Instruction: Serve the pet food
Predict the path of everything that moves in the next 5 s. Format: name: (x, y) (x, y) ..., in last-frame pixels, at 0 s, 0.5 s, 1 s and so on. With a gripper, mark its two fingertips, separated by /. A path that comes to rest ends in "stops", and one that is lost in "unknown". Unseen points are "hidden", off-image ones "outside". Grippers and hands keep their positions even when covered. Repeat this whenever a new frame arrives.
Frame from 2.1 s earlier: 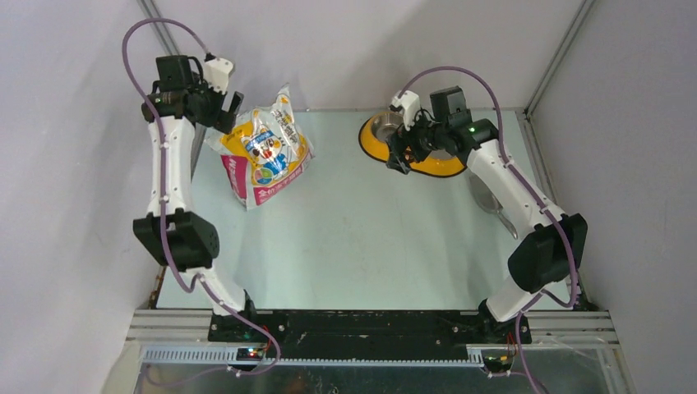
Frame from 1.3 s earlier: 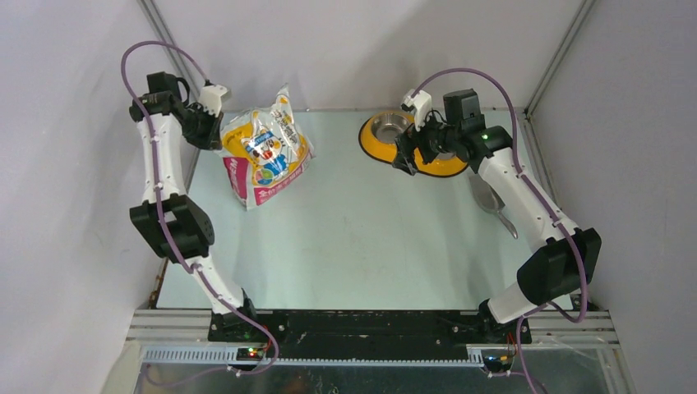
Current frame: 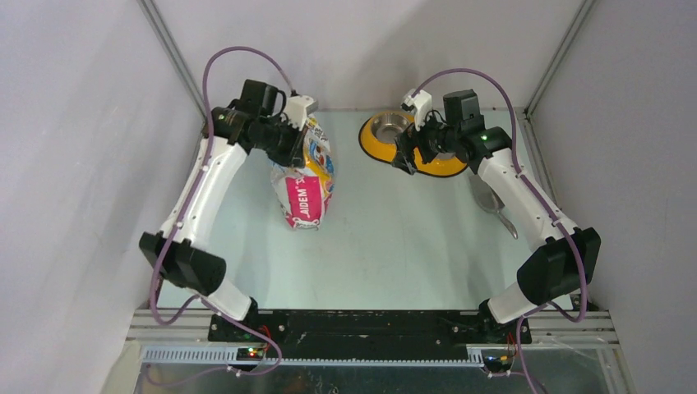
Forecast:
colorful pet food bag: (303, 175) (296, 191) (290, 205) (290, 205) (290, 205) (290, 205) (290, 205) (291, 207) (293, 206) (296, 201) (296, 200)
robot's left gripper: (305, 165)/(305, 165) (268, 204)/(268, 204) (242, 185)/(244, 187) (252, 188)/(258, 193) (239, 184)/(263, 201) (233, 182)/(263, 203) (238, 195)/(266, 217) (241, 206)/(257, 219) (249, 205)/(249, 205) (246, 184)/(246, 184) (223, 170)/(256, 189)
robot's right gripper: (393, 163)/(412, 142) (380, 171)/(392, 141) (353, 157)/(356, 122) (335, 164)/(328, 129) (318, 171)/(307, 137) (319, 175)/(307, 142) (322, 172)/(312, 142) (316, 155)/(314, 143) (316, 150)/(316, 150) (335, 150)/(335, 150) (347, 163)/(348, 154)

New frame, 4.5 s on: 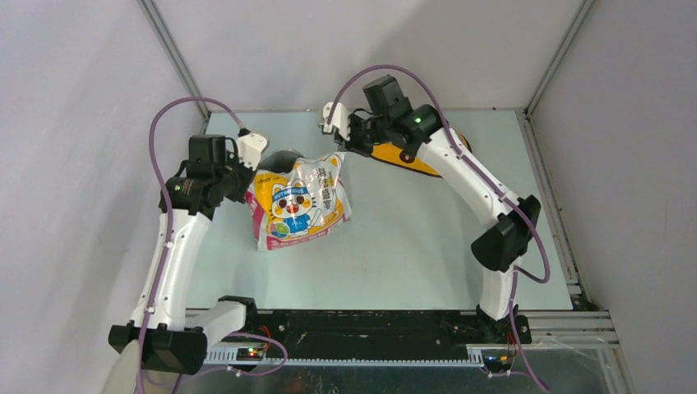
robot's left gripper: (246, 184)/(246, 184) (219, 165)/(254, 184) (242, 128)/(273, 145) (257, 137)/(284, 157) (250, 140)/(278, 160) (240, 151)/(263, 166) (232, 158)/(253, 170) (250, 171)/(250, 171) (266, 178)/(266, 178) (265, 175)/(265, 175) (266, 168)/(266, 168)
robot's right gripper: (338, 150)/(338, 150) (350, 167)/(351, 155) (370, 189)/(373, 173) (374, 188)/(378, 171) (373, 191)/(377, 175) (373, 193)/(376, 176) (372, 193)/(375, 177) (362, 193)/(363, 174) (306, 172)/(301, 151) (294, 196)/(288, 179) (286, 188)/(283, 176)

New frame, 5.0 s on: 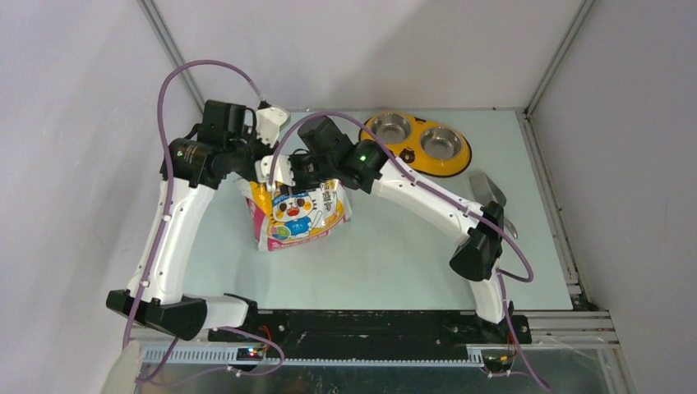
robot's left gripper: (266, 168)/(266, 168) (249, 159)/(249, 159) (258, 164)/(260, 165) (267, 172)/(271, 175) (264, 171)/(264, 171) (251, 165)/(251, 165) (228, 142)/(262, 157) (262, 168)/(282, 196) (265, 167)/(276, 188) (269, 185)/(270, 189) (262, 178)/(262, 178)
robot's right gripper: (286, 187)/(283, 175) (281, 182)/(279, 176) (284, 183)/(284, 183) (292, 193)/(292, 193) (293, 200)/(293, 200) (295, 197)/(294, 192) (299, 197)/(297, 180) (328, 163)/(331, 145) (361, 168)/(365, 148) (356, 161)/(360, 142) (351, 161)/(355, 141)

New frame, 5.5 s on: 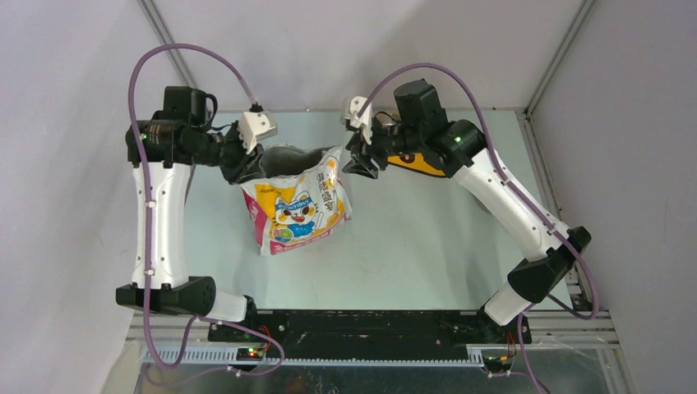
robot's left gripper: (261, 165)/(265, 174) (270, 183)/(271, 186) (269, 185)/(269, 185) (267, 188)/(268, 190) (263, 166)/(278, 184) (279, 163)/(296, 186) (291, 175)/(298, 185) (302, 196)/(302, 196) (308, 213)/(308, 213) (301, 207)/(304, 217) (236, 138)/(271, 163)
robot's right gripper: (343, 169)/(346, 149) (331, 183)/(331, 162) (338, 186)/(339, 165) (337, 185)/(337, 164) (326, 142)/(334, 120) (319, 142)/(327, 122) (312, 154)/(318, 133) (316, 161)/(320, 141) (321, 158)/(325, 138) (322, 153)/(328, 134) (336, 142)/(344, 123)

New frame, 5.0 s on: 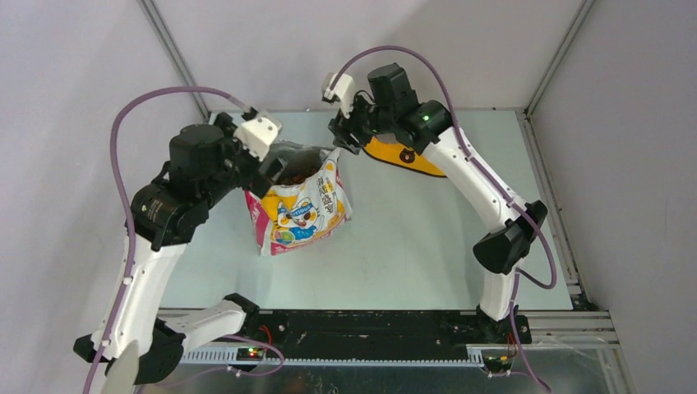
colorful pet food bag: (297, 198) (297, 198) (297, 198) (297, 198) (296, 197) (291, 179) (294, 192) (294, 195) (293, 185) (282, 178) (275, 175)
robot's left gripper: (239, 140)/(274, 166) (228, 142)/(261, 162) (242, 153)/(268, 171) (259, 167)/(259, 167) (257, 166)/(257, 166) (251, 147)/(251, 147) (256, 173)/(256, 173) (257, 174)/(257, 174) (253, 150)/(253, 150) (236, 144)/(236, 144) (223, 144)/(231, 145)
robot's right gripper: (335, 142)/(343, 124) (335, 144)/(345, 129) (330, 155)/(340, 142) (329, 161)/(336, 150) (333, 154)/(333, 154) (334, 142)/(334, 142) (341, 172)/(342, 172) (342, 178)/(345, 161) (391, 138)/(406, 120) (447, 145)/(468, 135) (454, 145)/(475, 136)

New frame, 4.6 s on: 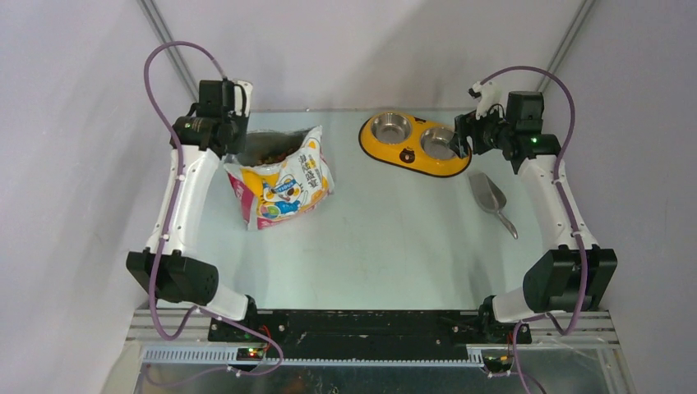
metal scoop: (491, 199) (491, 199) (491, 199) (491, 199) (491, 199) (492, 199) (498, 192) (443, 177) (403, 179) (406, 184) (406, 186)
robot's left gripper: (232, 144)/(232, 144) (214, 139)/(236, 143) (214, 129)/(251, 137) (228, 143)/(264, 161) (257, 178)/(285, 201) (262, 178)/(289, 200) (260, 173)/(289, 194) (279, 144)/(307, 169) (334, 151)/(354, 174) (365, 161)/(382, 183) (377, 173)/(384, 183)
robot's right gripper: (448, 145)/(469, 135) (457, 146)/(479, 137) (486, 177)/(506, 171) (498, 207)/(516, 202) (498, 224)/(511, 221) (505, 228)/(510, 227) (512, 226)/(517, 224) (469, 196)/(473, 191) (430, 195)/(433, 189) (428, 199)/(431, 193) (426, 199)/(428, 194)

